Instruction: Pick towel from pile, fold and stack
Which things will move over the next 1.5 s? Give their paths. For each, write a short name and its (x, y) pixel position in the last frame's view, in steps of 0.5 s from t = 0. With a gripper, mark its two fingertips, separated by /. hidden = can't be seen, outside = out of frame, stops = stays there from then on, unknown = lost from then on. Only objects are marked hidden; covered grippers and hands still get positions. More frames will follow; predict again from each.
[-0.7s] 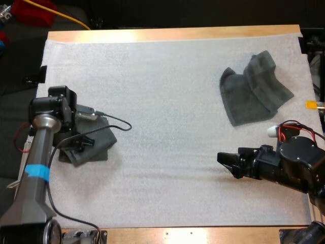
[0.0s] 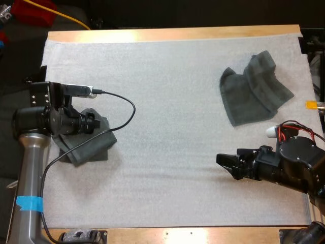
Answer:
robot's left gripper: (68, 116)/(93, 113) (81, 127)/(103, 124) (72, 118)/(96, 115) (63, 121)/(90, 118)

